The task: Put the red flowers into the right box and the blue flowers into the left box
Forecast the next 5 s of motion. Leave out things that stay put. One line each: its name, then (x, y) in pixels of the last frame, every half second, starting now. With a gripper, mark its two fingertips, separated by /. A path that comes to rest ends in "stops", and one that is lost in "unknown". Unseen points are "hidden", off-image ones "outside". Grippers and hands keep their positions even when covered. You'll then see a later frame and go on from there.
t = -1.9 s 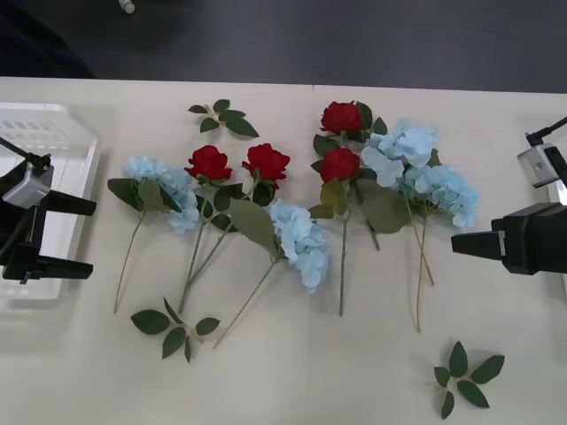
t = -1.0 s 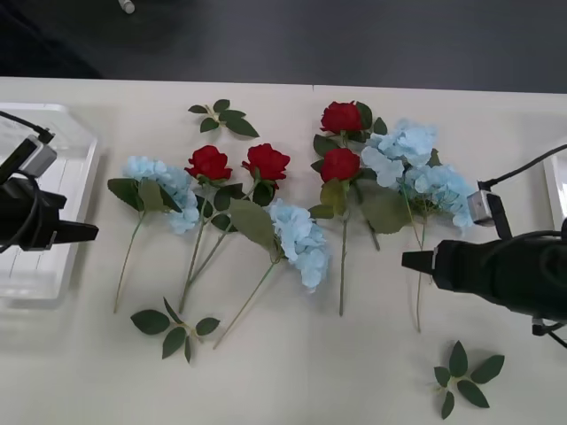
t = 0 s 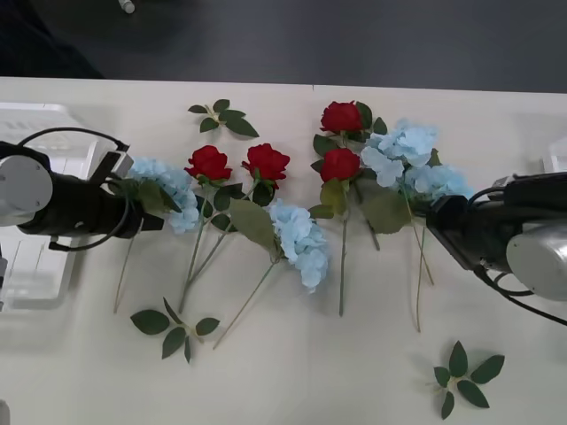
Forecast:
blue hydrangea: (156, 200) (156, 200) (162, 201) (140, 169) (53, 119) hidden hidden (12, 178) stops
blue hydrangea: (423, 207) (423, 207) (423, 207) (423, 207) (422, 208) (428, 217) (441, 230) (465, 208) (485, 184) (494, 145) (489, 108)
robot's left gripper: (160, 223)/(124, 213) (162, 231)/(131, 223) (152, 229)/(152, 229) (139, 205)/(139, 205) (51, 154)/(51, 154) outside outside (1, 169)/outside (102, 195)/(65, 181) (179, 214)/(143, 196) (210, 206)/(172, 187)
robot's right gripper: (418, 212)/(452, 250) (425, 216)/(455, 248) (428, 219)/(458, 250) (418, 206)/(446, 237) (414, 217)/(441, 248) (424, 228)/(436, 243) (430, 237)/(431, 237) (460, 218)/(460, 218) (486, 194)/(487, 194) (491, 162)/(491, 162) (486, 115)/(486, 115)

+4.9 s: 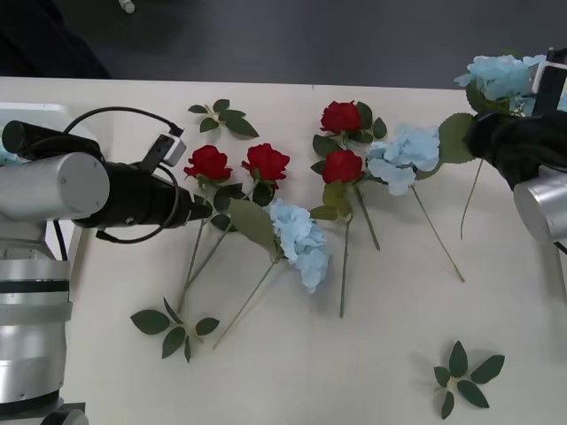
blue hydrangea: (494, 107) (468, 111) (442, 114) (414, 122) (374, 145) (335, 169) (319, 179) (324, 171) (352, 185) (393, 215) (420, 240)
red rose: (208, 193) (208, 193) (208, 193) (208, 193) (208, 193) (208, 193) (212, 195) (200, 173) (176, 162) (152, 171) (142, 182)
robot's left gripper: (205, 209)/(167, 190) (220, 200)/(185, 184) (228, 177)/(194, 164) (204, 181)/(170, 163) (222, 210)/(194, 193) (225, 208)/(200, 193) (217, 207)/(209, 203) (210, 187)/(210, 186) (161, 171)/(161, 171) (124, 176)/(124, 176) (149, 215)/(149, 215)
robot's right gripper: (489, 125)/(490, 125) (461, 81)/(461, 82) (453, 126)/(454, 126) (403, 149)/(404, 149) (325, 202)/(326, 201) (324, 194)/(324, 194) (324, 194)/(324, 194) (324, 194)/(324, 193) (411, 143)/(411, 142) (431, 233)/(431, 233) (425, 266)/(426, 266)

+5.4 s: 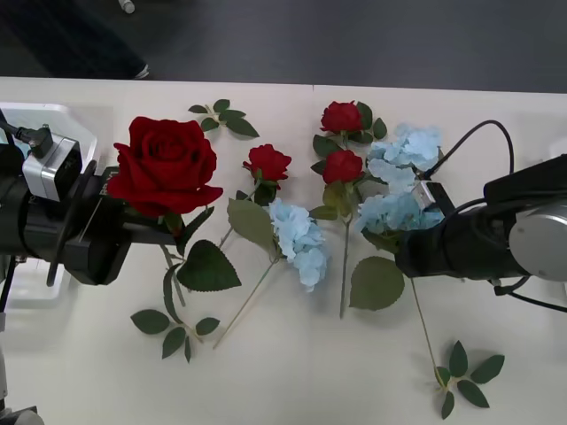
red rose: (175, 199) (233, 151) (285, 138) (293, 140) (293, 138) (293, 138) (290, 136) (287, 134) (285, 132) (290, 124) (337, 103)
robot's left gripper: (177, 232)/(177, 231) (230, 185)/(230, 184) (274, 167)/(274, 166) (283, 172)/(284, 172) (284, 170)/(284, 169) (284, 170)/(284, 169) (284, 170)/(284, 169) (283, 169)/(283, 168) (281, 167)/(282, 167) (279, 175)/(283, 156) (273, 199)/(288, 140)
robot's right gripper: (398, 259)/(399, 259) (406, 261)/(425, 259) (404, 246)/(452, 243) (439, 218)/(479, 201) (359, 274)/(389, 234) (303, 286)/(330, 238) (252, 268)/(282, 217) (229, 254)/(259, 205) (238, 236)/(248, 221) (243, 224)/(243, 223) (278, 224)/(279, 223)

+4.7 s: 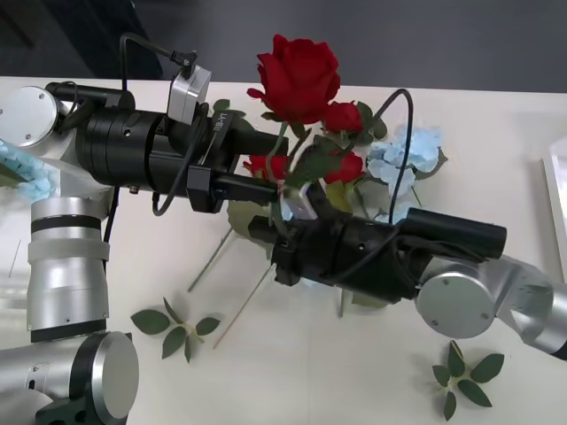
red rose: (297, 117) (363, 93) (518, 40) hidden hidden hidden hidden hidden hidden (564, 168) (564, 168)
red rose: (256, 189) (256, 189) (256, 189) (256, 189) (256, 189) (256, 189) (256, 189) (256, 189) (256, 190) (263, 180) (270, 131)
robot's left gripper: (276, 189)/(286, 149) (273, 199)/(288, 140) (289, 202)/(298, 147) (259, 182)/(247, 143) (248, 190)/(218, 162) (263, 191)/(226, 168) (254, 192)/(217, 171) (263, 205)/(228, 182) (258, 209)/(244, 199) (257, 196)/(256, 195) (278, 150)/(278, 150)
robot's right gripper: (250, 223)/(251, 223) (292, 207)/(293, 207) (435, 172)/(436, 171) (550, 151)/(550, 151) outside outside outside outside outside outside outside

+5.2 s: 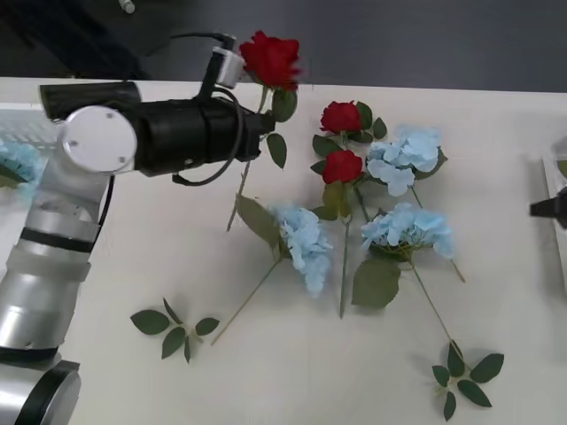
red rose: (267, 96) (245, 133) (211, 159) (243, 160) (276, 161) (296, 162) (299, 163) (299, 163) (326, 148) (352, 132) (426, 101)
robot's left gripper: (272, 120)/(271, 120) (248, 167)/(248, 166) (228, 205)/(228, 204) (296, 209)/(296, 208) (301, 207)/(301, 206) (301, 207)/(301, 206) (301, 207)/(301, 206) (301, 207)/(301, 206) (301, 207)/(301, 203) (296, 239)/(305, 176) (295, 241)/(306, 174)
robot's right gripper: (535, 211)/outside (490, 217)/(531, 218) (509, 217)/(541, 203) (398, 251)/(429, 225) (346, 265)/(376, 231) (283, 302)/(310, 257) (233, 292)/(261, 248) (243, 276)/(250, 264) (249, 266)/(249, 265) (297, 236)/(297, 236) (345, 221)/(345, 220)

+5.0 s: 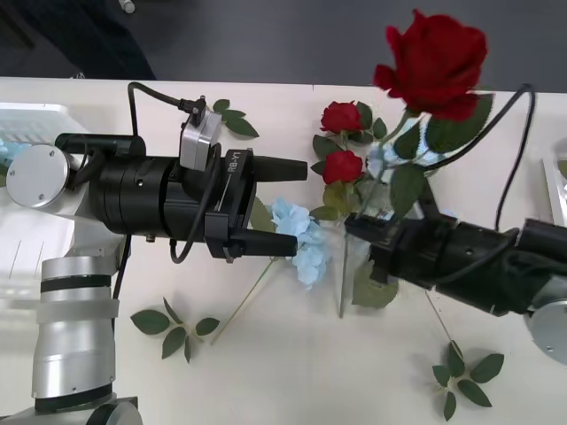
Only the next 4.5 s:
blue hydrangea: (285, 245) (285, 245) (285, 245) (285, 245) (285, 245) (285, 245) (285, 245) (283, 239) (277, 224) (271, 208)
red rose: (426, 101) hidden hidden hidden hidden hidden hidden (565, 159) hidden hidden
robot's left gripper: (295, 241)/(306, 174) (321, 214)/(318, 146) (279, 253)/(260, 196) (261, 266)/(228, 225) (260, 272)/(225, 238) (275, 267)/(243, 235) (281, 273)/(250, 238) (278, 275)/(252, 245) (266, 258)/(265, 258) (260, 232)/(260, 232)
robot's right gripper: (345, 221)/(345, 220) (552, 167)/(552, 167) outside outside outside outside outside outside (493, 212)/(530, 207) (452, 197)/(487, 194)

